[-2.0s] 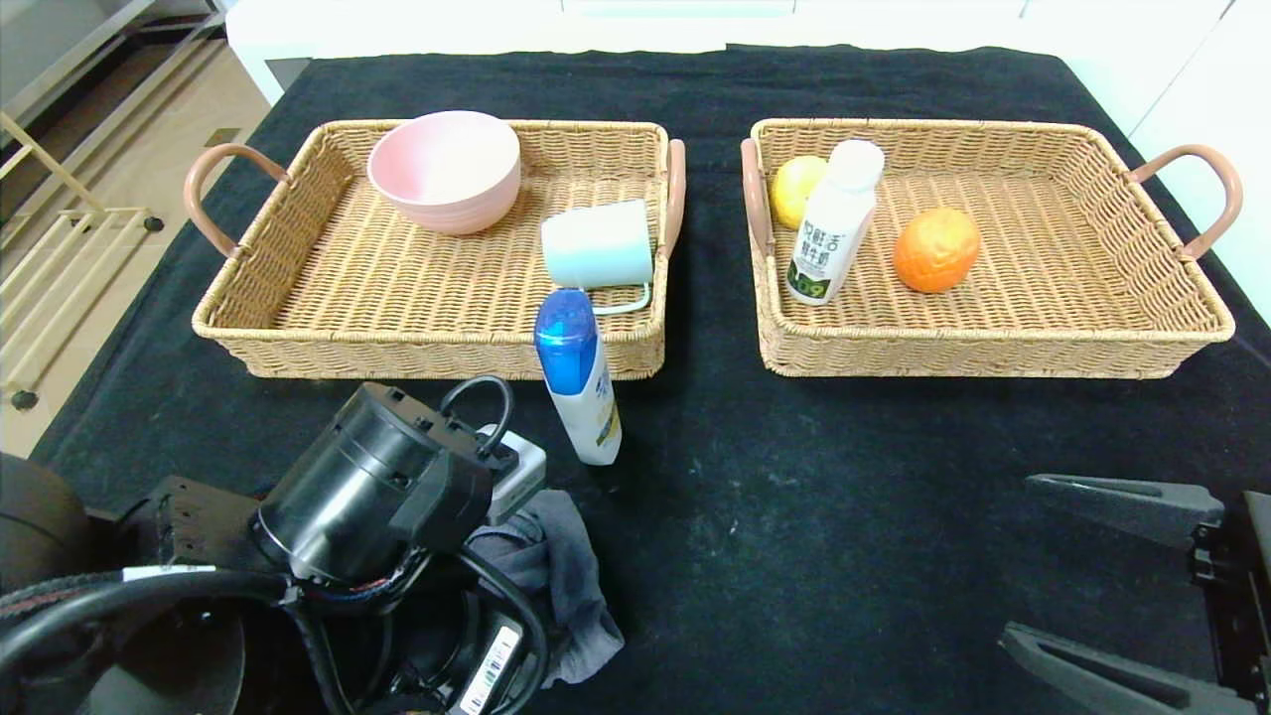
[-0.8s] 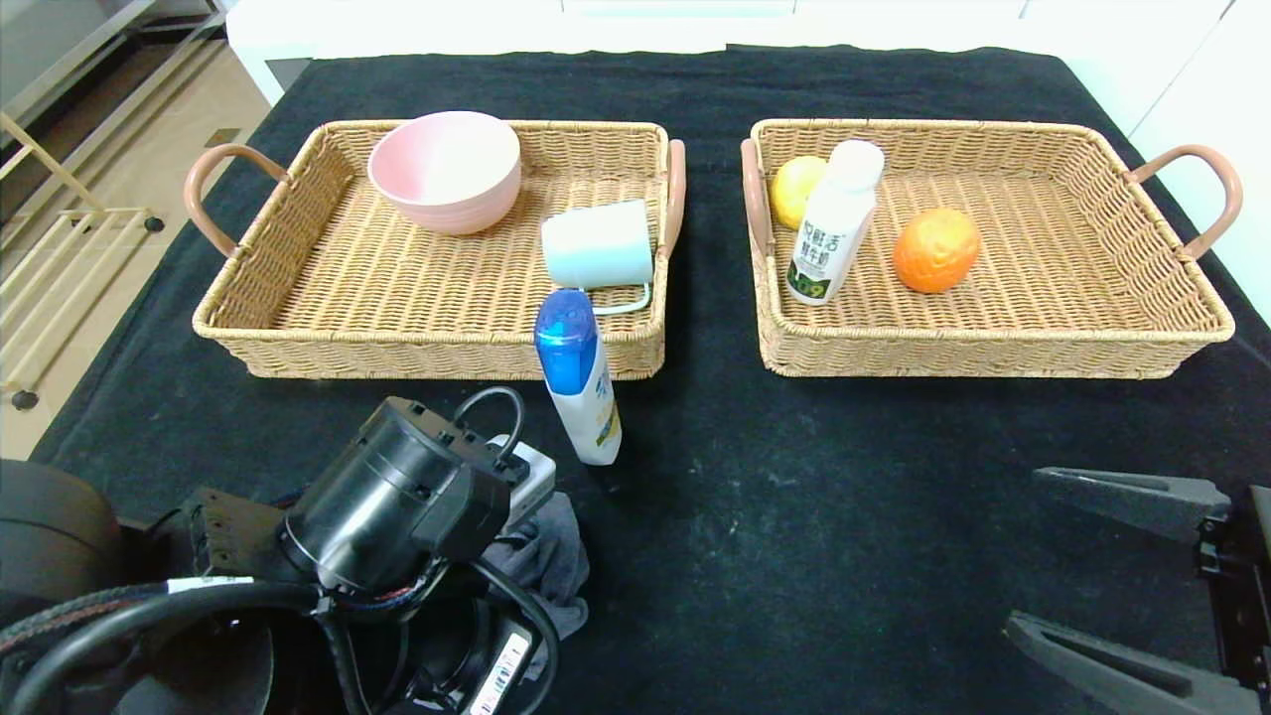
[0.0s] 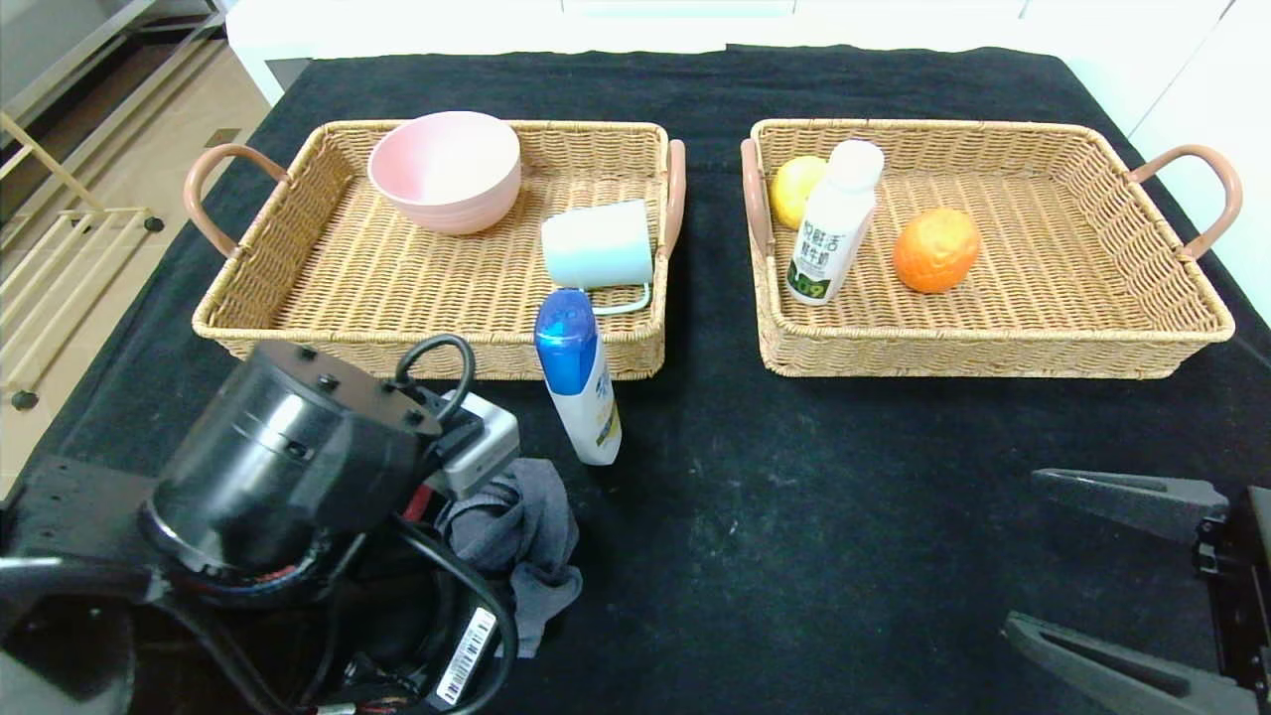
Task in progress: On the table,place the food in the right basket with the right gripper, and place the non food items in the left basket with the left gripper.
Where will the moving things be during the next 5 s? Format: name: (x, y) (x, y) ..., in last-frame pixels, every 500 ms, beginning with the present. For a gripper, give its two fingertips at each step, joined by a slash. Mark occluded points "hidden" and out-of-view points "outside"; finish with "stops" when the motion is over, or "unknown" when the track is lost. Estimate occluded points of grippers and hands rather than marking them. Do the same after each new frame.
gray cloth: (496, 556) (407, 429) (312, 284) (340, 197) (375, 201) (413, 249) (435, 264) stops
left gripper: (477, 524)/(496, 538) (417, 411)/(429, 430) (350, 268)/(357, 286) (383, 185)/(391, 201) (411, 195)/(419, 209) (436, 227)/(445, 244) (421, 201)/(449, 244) (411, 243)/(461, 287) (367, 329)/(471, 367) (376, 429)/(504, 487) (461, 430)/(593, 479)
right gripper: (1031, 473)/(1003, 624) (1025, 480)/(995, 629) (1021, 481)/(993, 630) (1025, 475)/(995, 623) (1027, 473)/(997, 620) (1029, 471)/(999, 618) (1031, 471)/(999, 618) (1031, 471)/(1000, 616) (1028, 471)/(999, 614) (1016, 477)/(983, 617) (1008, 480)/(975, 616)

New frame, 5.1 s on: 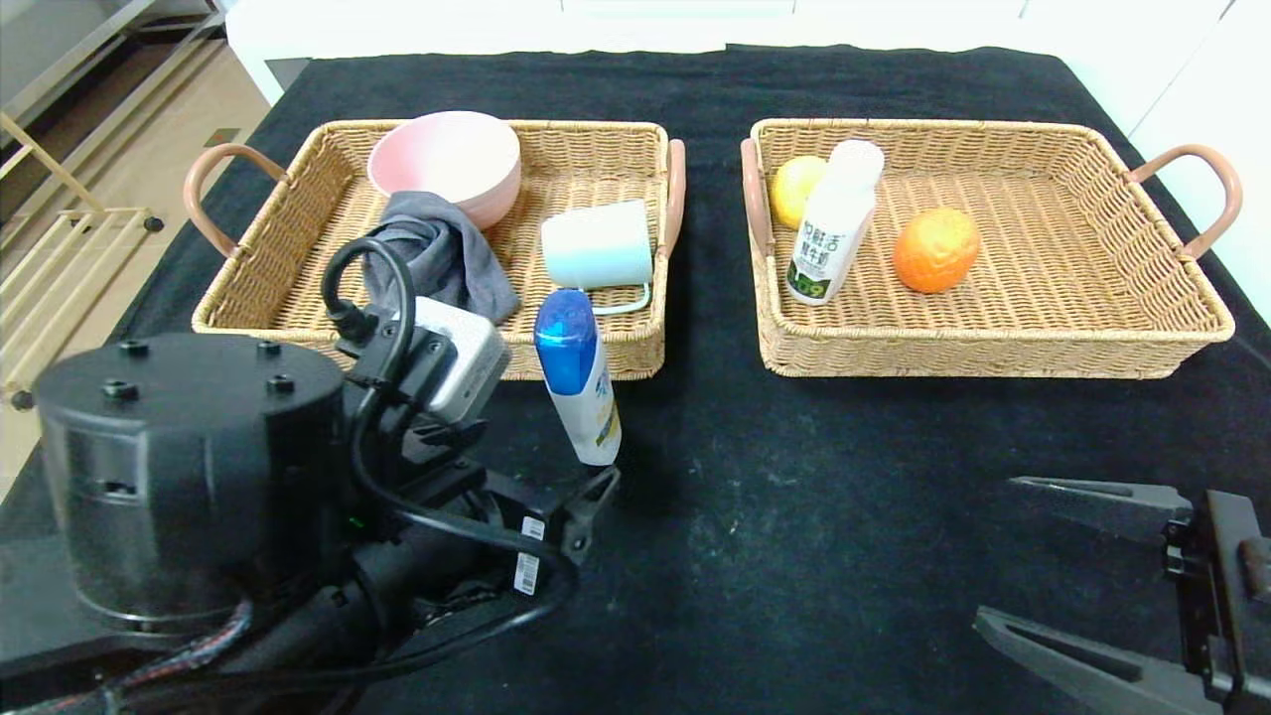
shampoo bottle with blue cap: (578, 377) (578, 377) (578, 377) (578, 377) (578, 376) (578, 373) (578, 367) (578, 367) (573, 359) (525, 308) (472, 251)
left gripper: (487, 425)/(620, 469) (521, 407)/(649, 436) (524, 365)/(655, 383) (529, 357)/(660, 371) (538, 352)/(653, 363) (553, 353)/(627, 361) (558, 350)/(620, 356) (558, 351)/(621, 357) (554, 343)/(618, 349) (515, 291)/(577, 297) (469, 232)/(530, 239)

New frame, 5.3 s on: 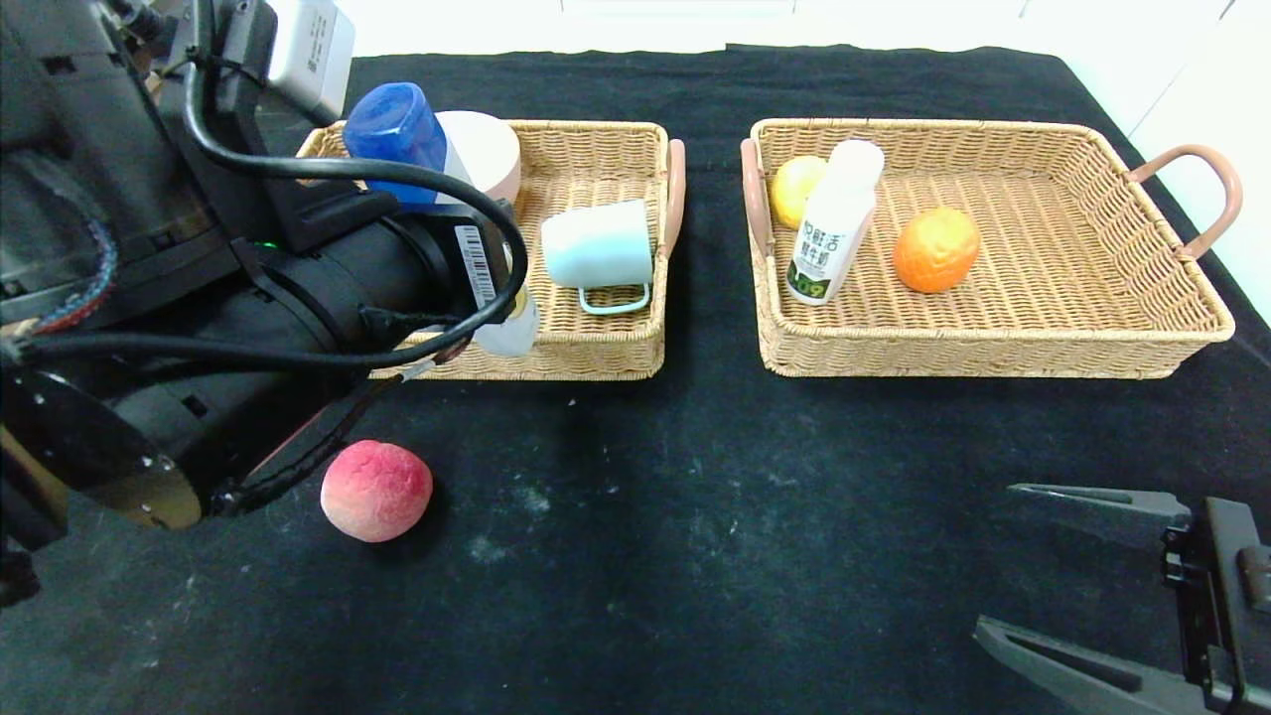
shampoo bottle with blue cap: (443, 220) (435, 172) (445, 168) (460, 180) (477, 199) (493, 213) (508, 222) (518, 228) stops
left gripper: (445, 201)/(504, 209) (433, 141)/(487, 155) (441, 139)/(492, 155) (456, 154)/(508, 170) (469, 171)/(525, 187) (470, 179)/(539, 199) (456, 174)/(551, 203) (427, 193)/(535, 231) (369, 260)/(467, 304) (309, 328)/(403, 376) (309, 419)/(408, 453)

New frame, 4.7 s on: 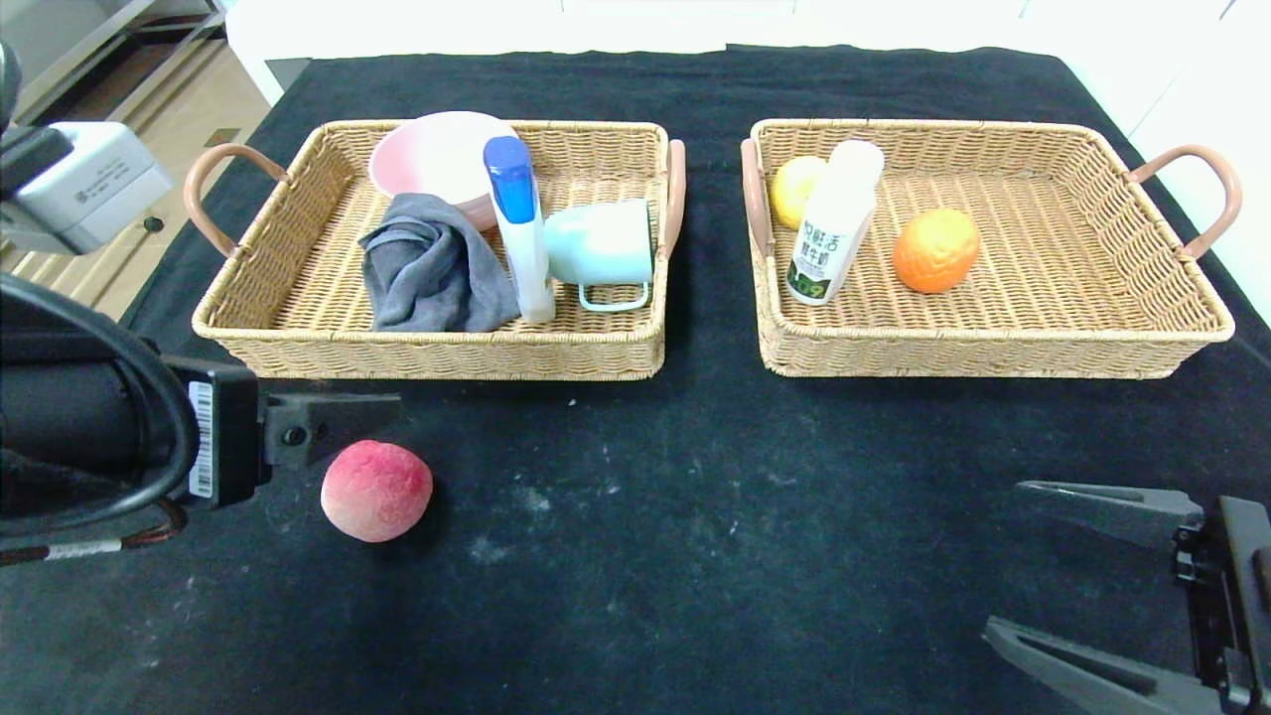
pink peach: (377, 491) (377, 491) (377, 491) (377, 491) (377, 491) (380, 490) (383, 489) (399, 480) (418, 470) (446, 460) (602, 453)
left gripper: (284, 360)/(403, 399) (321, 449)/(411, 479) (351, 462)/(426, 509) (359, 459)/(438, 511) (367, 456)/(450, 512) (369, 461)/(446, 514) (369, 470)/(436, 516) (387, 461)/(453, 508) (406, 451)/(475, 498) (436, 441)/(505, 489) (594, 439)/(661, 489)
right gripper: (1015, 485)/(985, 626) (1015, 487)/(985, 626) (1015, 487)/(985, 627) (1015, 487)/(984, 627) (1015, 487)/(983, 626) (1014, 487)/(983, 626) (1013, 487)/(983, 627) (1022, 474)/(992, 612) (1033, 460)/(1002, 593) (1045, 445)/(1013, 573) (1078, 411)/(1041, 526)

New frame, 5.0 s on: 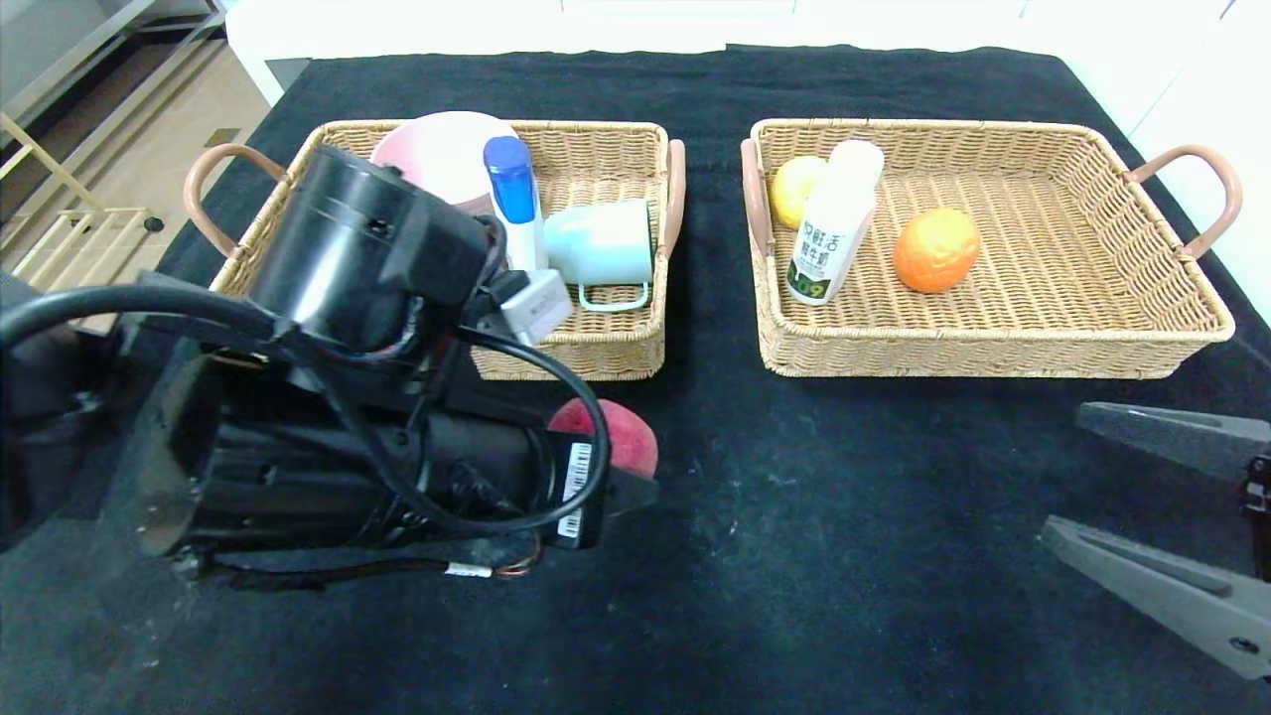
pink peach: (602, 453) (727, 451) (759, 455) (767, 466) (767, 477) stops
left gripper: (594, 439)/(661, 489) (719, 433)/(782, 485) (749, 435)/(807, 489) (757, 438)/(822, 495) (750, 442)/(825, 502) (670, 449)/(759, 510) (590, 456)/(693, 519) (523, 459)/(636, 521) (483, 453)/(596, 511) (459, 447)/(573, 506) (443, 436)/(557, 497)
right gripper: (1078, 411)/(1041, 526) (1108, 406)/(1072, 523) (1126, 397)/(1091, 519) (1128, 398)/(1095, 519) (1124, 403)/(1092, 523) (1105, 420)/(1073, 539) (1087, 438)/(1055, 555) (1064, 447)/(1025, 555) (1032, 441)/(972, 522) (974, 426)/(876, 464) (880, 408)/(780, 420)

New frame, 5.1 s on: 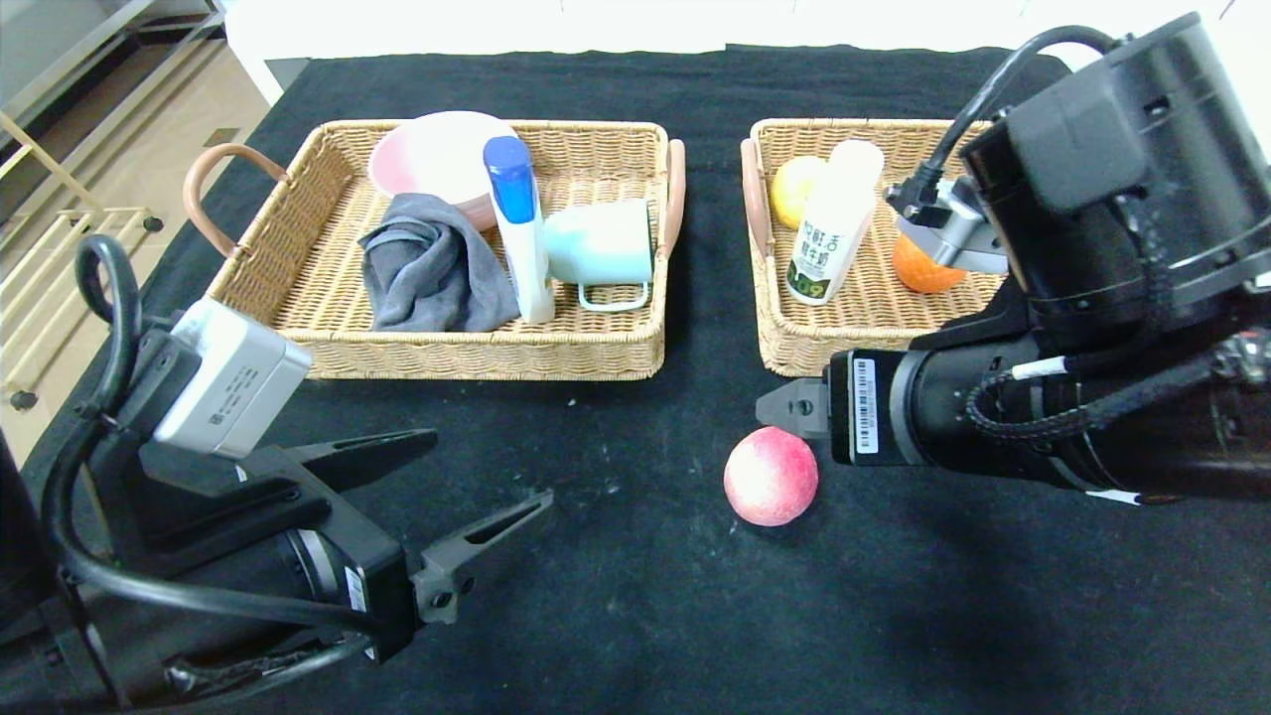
pink peach: (770, 477) (770, 477) (770, 477) (770, 477) (770, 477) (770, 477) (770, 477) (772, 475) (796, 470) (891, 440) (987, 391)
left gripper: (439, 433)/(552, 495) (433, 429)/(550, 492) (427, 425)/(546, 491) (433, 429)/(548, 494) (433, 427)/(550, 493) (435, 431)/(550, 498) (441, 433)/(555, 502) (444, 435)/(557, 505) (446, 437)/(559, 506) (453, 445)/(565, 514) (461, 453)/(572, 522)
right gripper: (854, 403)/(755, 409) (838, 421)/(730, 425) (830, 445)/(705, 447) (830, 461)/(701, 465) (826, 471)/(698, 475) (814, 475)/(719, 477) (814, 476)/(721, 478) (818, 473)/(722, 475) (842, 463)/(740, 464) (935, 425)/(827, 426) (1031, 377)/(919, 379)

